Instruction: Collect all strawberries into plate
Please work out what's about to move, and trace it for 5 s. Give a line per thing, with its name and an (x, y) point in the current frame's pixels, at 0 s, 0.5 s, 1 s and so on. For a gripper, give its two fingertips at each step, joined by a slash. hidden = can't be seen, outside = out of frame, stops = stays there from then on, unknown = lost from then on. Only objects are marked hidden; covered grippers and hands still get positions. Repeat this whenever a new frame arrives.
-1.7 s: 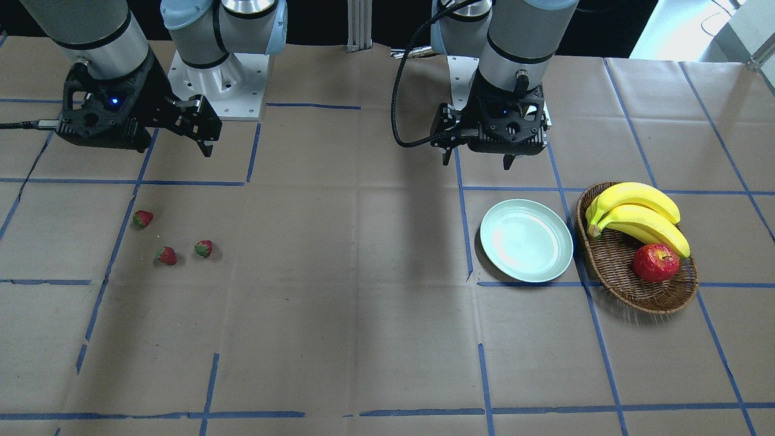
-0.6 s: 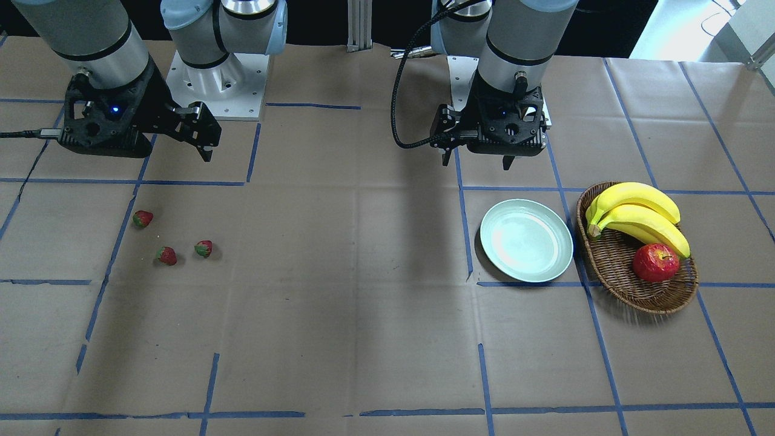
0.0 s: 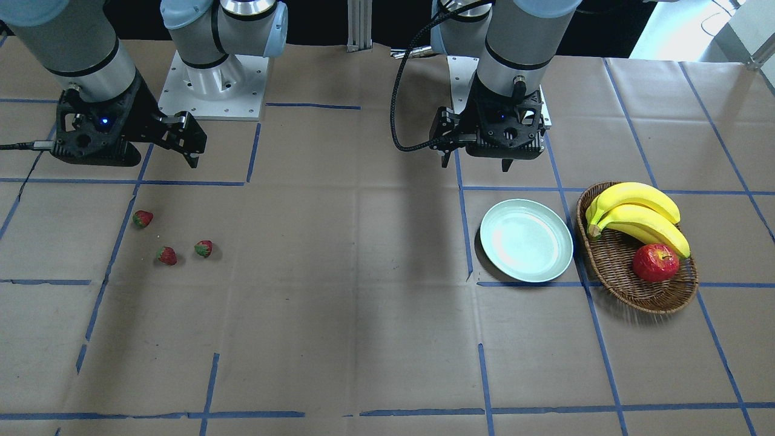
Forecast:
robot's right gripper: (195, 163)/(137, 161) (197, 193)/(144, 191) (214, 227)/(166, 224) (224, 250)/(180, 248) (229, 245)/(187, 243) (225, 247)/(195, 245) (217, 249)/(202, 248) (203, 249)/(187, 248) (253, 237)/(238, 235) (347, 238)/(332, 236) (368, 252)/(353, 250)

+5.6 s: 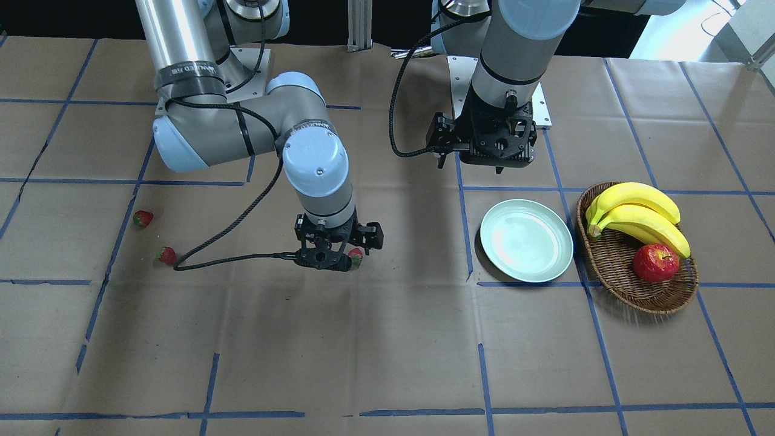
red strawberry: (167, 256) (167, 256) (167, 256) (167, 256) (167, 256) (166, 256) (164, 256) (165, 255) (193, 248) (220, 241) (252, 237)
robot's left gripper: (494, 170)/(442, 165) (471, 197)/(420, 191) (419, 244)/(372, 239) (383, 256)/(340, 251) (374, 267)/(333, 263) (379, 255)/(340, 251) (378, 257)/(343, 254) (374, 260)/(342, 257) (364, 258)/(347, 256) (415, 252)/(400, 250) (525, 229)/(510, 227)
robot's right gripper: (364, 250)/(323, 246) (272, 229)/(223, 224) (193, 225)/(143, 220) (178, 253)/(132, 250) (185, 260)/(141, 257) (189, 256)/(148, 253) (180, 257)/(161, 256) (171, 256)/(154, 255) (158, 244)/(139, 243) (182, 243)/(163, 242) (278, 235)/(260, 233)

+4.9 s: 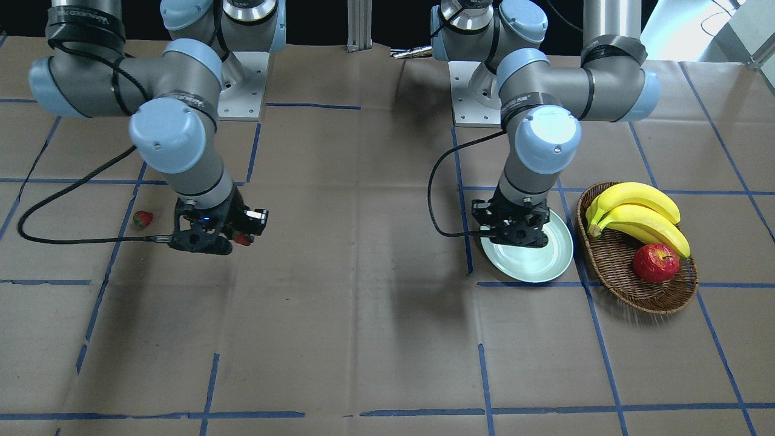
red strawberry: (241, 236) (286, 241) (332, 246) (355, 256) (349, 268) (349, 268) (349, 268) (349, 268) hidden hidden hidden
robot's left gripper: (506, 233)/(491, 231) (549, 227)/(535, 225) (559, 232)/(532, 230) (552, 236)/(512, 233) (513, 238)/(472, 236) (441, 239)/(400, 240) (392, 258)/(349, 258) (381, 266)/(339, 267) (377, 268)/(336, 268) (366, 270)/(343, 270) (366, 269)/(348, 268)
robot's right gripper: (252, 237)/(235, 236) (351, 238)/(335, 236) (369, 248)/(353, 245) (374, 250)/(341, 244) (326, 220)/(277, 215) (212, 206)/(161, 204) (136, 207)/(86, 209) (156, 214)/(112, 215) (166, 221)/(125, 222) (165, 218)/(136, 218) (155, 218)/(142, 219)

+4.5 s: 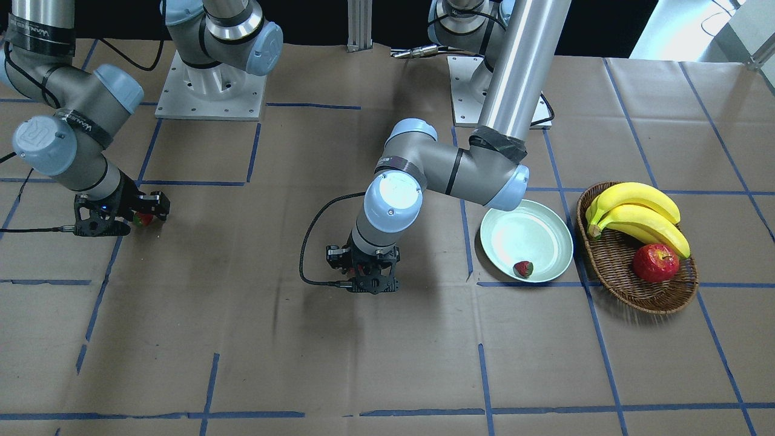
red strawberry: (143, 219) (129, 219) (116, 219) (153, 224) (260, 236) (355, 248) (353, 252) (352, 256) hidden hidden hidden
robot's left gripper: (368, 270)/(342, 270) (364, 269)/(345, 268) (441, 258)/(421, 255) (520, 237)/(502, 233) (545, 230)/(526, 226) (553, 231)/(513, 224) (529, 237)/(489, 231) (498, 240)/(457, 235) (466, 240)/(425, 237) (409, 254)/(366, 252) (380, 270)/(338, 267)
robot's right gripper: (165, 218)/(135, 219) (157, 218)/(143, 218) (135, 221)/(120, 221) (146, 219)/(130, 219) (272, 229)/(257, 228) (363, 248)/(349, 247) (363, 255)/(349, 254) (367, 246)/(327, 241) (284, 208)/(234, 204) (206, 157)/(149, 154) (204, 137)/(144, 135)

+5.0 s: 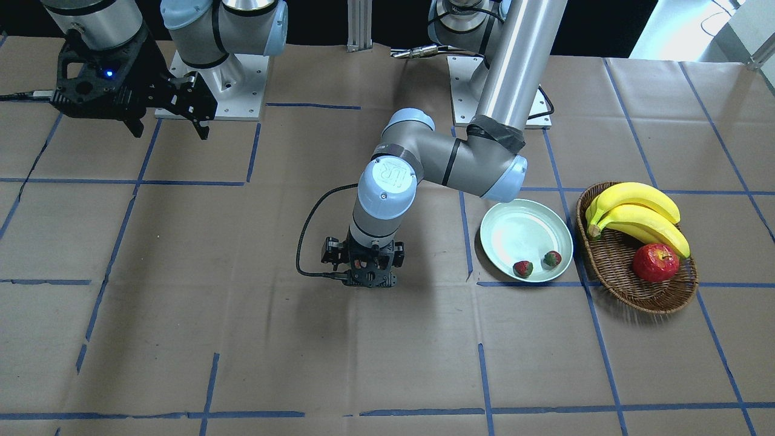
robot's left gripper: (380, 270)/(338, 267) (379, 268)/(339, 266) (374, 267)/(342, 265) (363, 265)/(349, 264) (363, 264)/(349, 263) (371, 263)/(357, 262) (468, 251)/(452, 248) (532, 234)/(518, 231) (545, 233)/(518, 228) (540, 228)/(498, 223) (514, 208)/(467, 205)
robot's right gripper: (204, 137)/(144, 135) (202, 144)/(141, 141) (201, 148)/(139, 146) (208, 148)/(145, 147) stops

